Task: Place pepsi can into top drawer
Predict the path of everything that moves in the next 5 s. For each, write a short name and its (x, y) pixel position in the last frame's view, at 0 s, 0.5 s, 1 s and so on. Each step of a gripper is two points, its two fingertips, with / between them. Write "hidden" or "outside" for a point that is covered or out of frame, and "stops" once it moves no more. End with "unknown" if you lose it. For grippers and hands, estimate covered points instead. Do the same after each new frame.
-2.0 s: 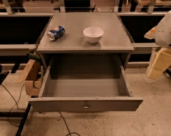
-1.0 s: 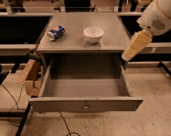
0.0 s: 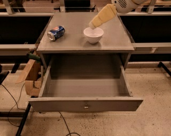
robot gripper with yellow fingers: (91, 26)/(115, 1) (83, 28)/(107, 5) (60, 32)/(87, 15) (46, 30)/(75, 15) (32, 28)/(63, 16) (32, 28)/(63, 17) (32, 28)/(65, 19) (39, 29)/(69, 25) (41, 30)/(71, 27) (41, 30)/(70, 28) (40, 30)/(69, 30)

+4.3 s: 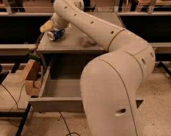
blue pepsi can: (56, 33) (56, 33) (56, 33) (56, 33) (55, 33) (55, 32) (57, 30) (62, 29) (69, 33) (73, 38) (74, 39)
robot gripper with yellow fingers: (41, 30)/(71, 28) (41, 30)/(69, 29) (40, 31)/(68, 30) (41, 31)/(67, 32) (44, 32)/(64, 33) (48, 33)/(63, 34) (51, 33)/(65, 33) (58, 34)/(71, 32) (65, 39)/(76, 35) (71, 44)/(80, 39) (73, 46)/(80, 39)

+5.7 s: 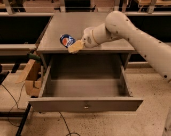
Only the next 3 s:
blue pepsi can: (69, 44) (65, 51) (63, 61) (64, 69) (66, 75) (68, 78) (71, 80)
robot gripper with yellow fingers: (69, 50)/(75, 43) (67, 58)/(72, 51) (66, 67)/(71, 59) (65, 74)/(71, 67) (66, 80)/(72, 73) (66, 81)/(76, 75) (64, 82)/(81, 75)

